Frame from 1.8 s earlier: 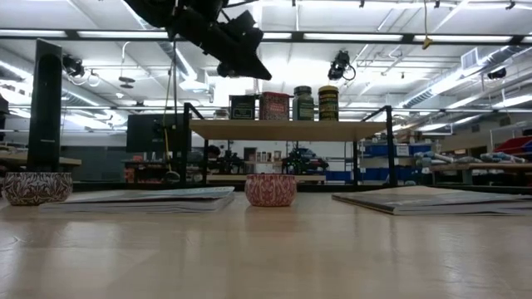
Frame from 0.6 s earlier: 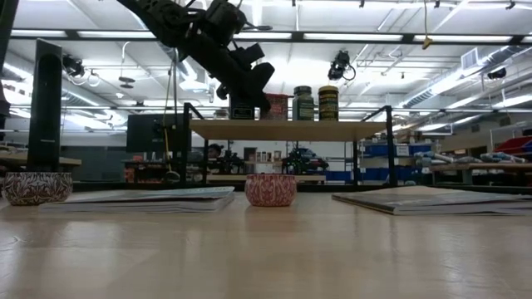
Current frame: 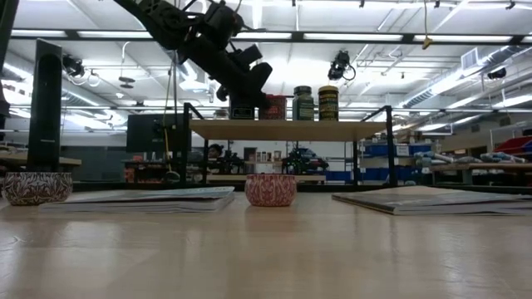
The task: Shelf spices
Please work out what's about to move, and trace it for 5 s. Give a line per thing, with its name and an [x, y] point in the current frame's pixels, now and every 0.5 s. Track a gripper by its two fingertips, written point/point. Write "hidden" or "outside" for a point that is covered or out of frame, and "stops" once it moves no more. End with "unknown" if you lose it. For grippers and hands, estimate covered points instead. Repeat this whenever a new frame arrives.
robot's left gripper: [269, 107]/[269, 107] [262, 118]/[262, 118] [255, 113]/[255, 113] [248, 119]/[248, 119] [247, 119]/[247, 119] [248, 89]/[248, 89] [215, 53]/[215, 53] [206, 61]/[206, 61] [208, 62]/[208, 62] stops
robot's right gripper: outside outside outside outside outside outside [279, 9]/[279, 9] [274, 87]/[274, 87] [275, 99]/[275, 99] [279, 100]/[279, 100] [283, 103]/[283, 103]

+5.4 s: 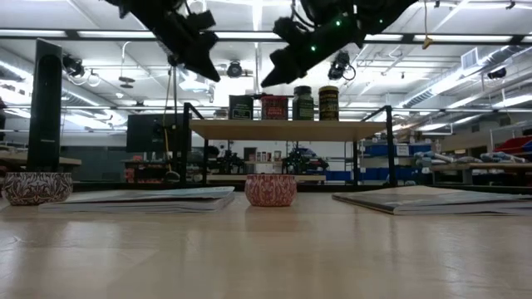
robot's left gripper: [218, 79]/[218, 79] [239, 103]/[239, 103] [238, 105]/[238, 105] [236, 103]/[236, 103] [237, 97]/[237, 97] [234, 113]/[234, 113] [234, 125]/[234, 125] [234, 80]/[234, 80] [196, 14]/[196, 14] [177, 4]/[177, 4] [165, 27]/[165, 27]
robot's right gripper: [263, 86]/[263, 86] [250, 67]/[250, 67] [241, 42]/[241, 42] [245, 34]/[245, 34] [250, 21]/[250, 21] [250, 20]/[250, 20] [250, 20]/[250, 20] outside outside [309, 61]/[309, 61] [293, 110]/[293, 110]

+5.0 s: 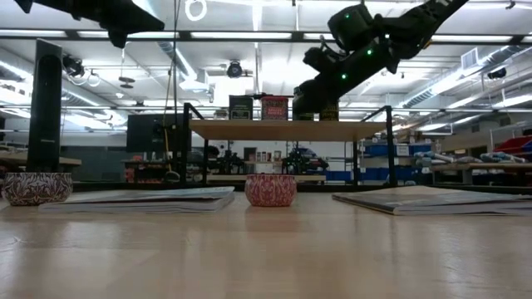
robot's right gripper: [293, 110]/[293, 110] [298, 110]/[298, 110] [300, 109]/[300, 109] [298, 104]/[298, 104] [299, 104]/[299, 104] [290, 91]/[290, 91] [309, 79]/[309, 79] [313, 87]/[313, 87] [315, 91]/[315, 91] [312, 86]/[312, 86] [286, 42]/[286, 42]

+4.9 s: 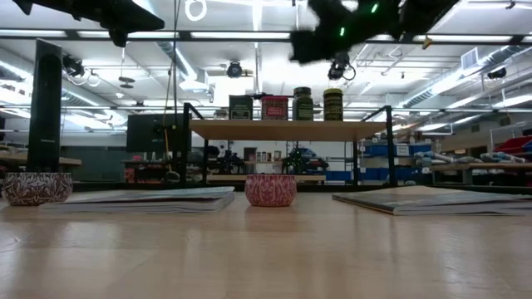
robot's left gripper: [165, 25]/[165, 25] [129, 24]/[129, 24] [108, 21]/[108, 21] [146, 70]/[146, 70] [150, 103]/[150, 103] [151, 113]/[151, 113] stops
robot's right gripper: [292, 63]/[292, 63] outside [402, 17]/[402, 17] [407, 65]/[407, 65] [396, 91]/[396, 91] [400, 74]/[400, 74] [411, 86]/[411, 86] stops

